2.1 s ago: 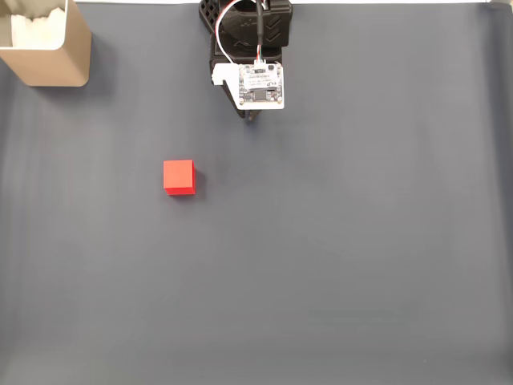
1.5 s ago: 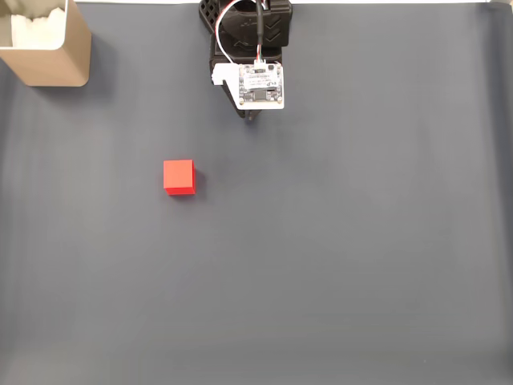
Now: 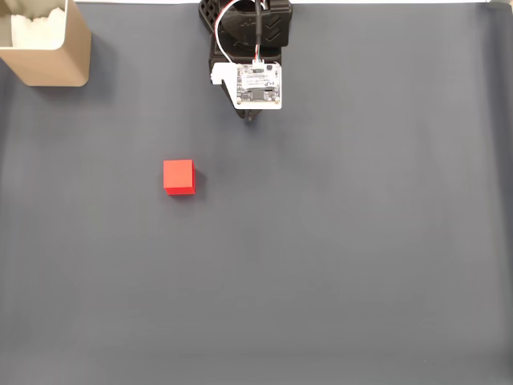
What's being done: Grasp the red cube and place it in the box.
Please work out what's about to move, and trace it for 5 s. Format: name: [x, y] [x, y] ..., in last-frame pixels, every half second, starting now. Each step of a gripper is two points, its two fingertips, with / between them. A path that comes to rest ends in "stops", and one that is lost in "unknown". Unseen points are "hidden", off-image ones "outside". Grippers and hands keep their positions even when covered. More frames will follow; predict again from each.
gripper: [253, 111]/[253, 111] [253, 111]/[253, 111] [256, 136]/[256, 136] [258, 137]/[258, 137] [251, 136]/[251, 136] [190, 131]/[190, 131] [146, 122]/[147, 120] [136, 125]/[142, 110] [118, 140]/[130, 109] [95, 134]/[109, 96] [122, 130]/[138, 81]

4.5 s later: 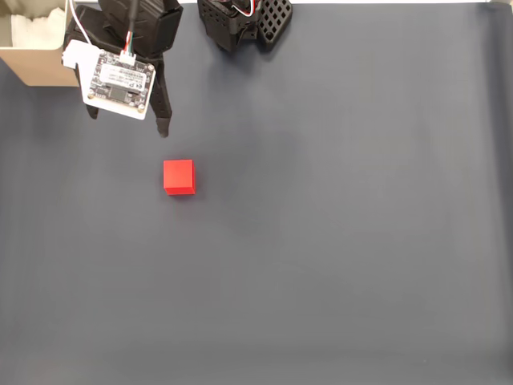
gripper: [95, 134]/[109, 96] [122, 130]/[138, 81] [147, 138]/[175, 84] [147, 153]/[174, 97] [148, 169]/[172, 113] [157, 172]/[181, 121] [155, 182]/[179, 132] [155, 186]/[180, 135] [163, 177]/[187, 126] [163, 183]/[186, 131] [165, 185]/[189, 133]

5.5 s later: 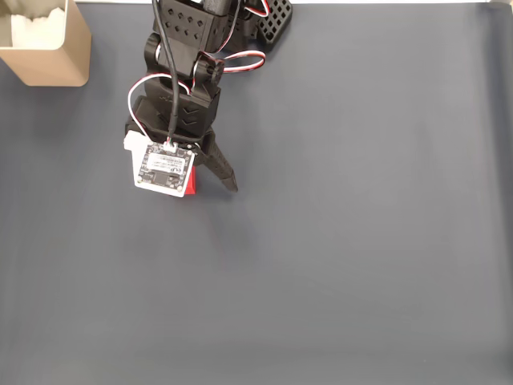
red cube: [180, 177] [180, 177] [180, 177] [180, 178] [177, 174] [172, 152] [161, 120] [135, 88] [108, 67] [81, 54] [54, 45]
gripper: [167, 186]/[192, 134] [169, 189]/[192, 136] [172, 191]/[196, 139] [174, 196]/[182, 178] [173, 193]/[181, 175] [167, 175]/[177, 156] [150, 145]/[167, 127] [109, 113]/[132, 100] [71, 90]/[101, 82] [31, 76]/[64, 71] [2, 69]/[36, 67]

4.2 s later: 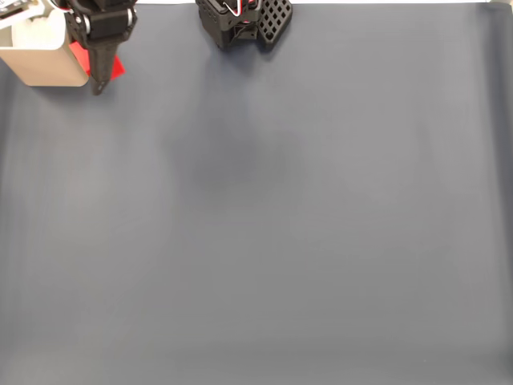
red cube: [97, 59] [70, 50] [43, 42] [29, 29] [32, 11] [25, 1] [14, 2] [7, 3] stops
gripper: [54, 81]/[85, 75] [17, 74]/[51, 70] outside/[20, 67] outside outside outside outside outside outside outside outside

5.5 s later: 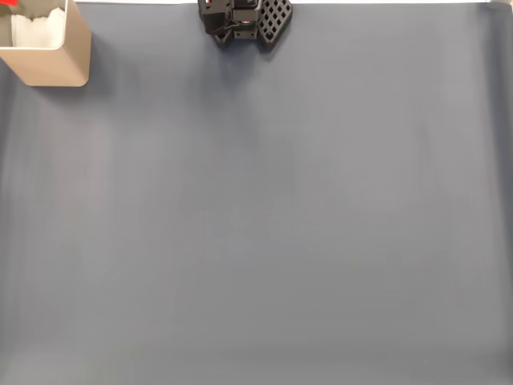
red cube: [6, 0] [44, 32] [50, 39] stops
gripper: outside outside/[5, 40] outside/[19, 45] outside/[18, 45] outside outside outside [78, 136]/[78, 136] [233, 153]/[233, 153] [264, 148]/[264, 148] [261, 148]/[261, 148]

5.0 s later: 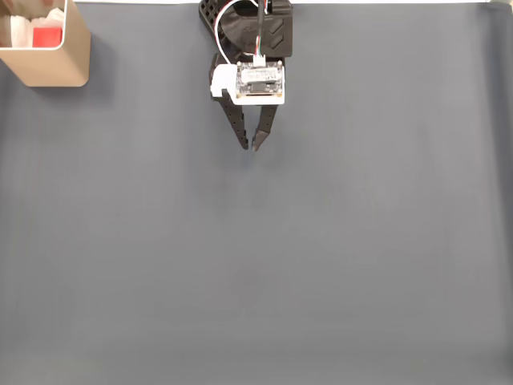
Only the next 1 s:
gripper: [261, 148]/[261, 148] [258, 139]/[258, 139] [255, 116]/[255, 116]

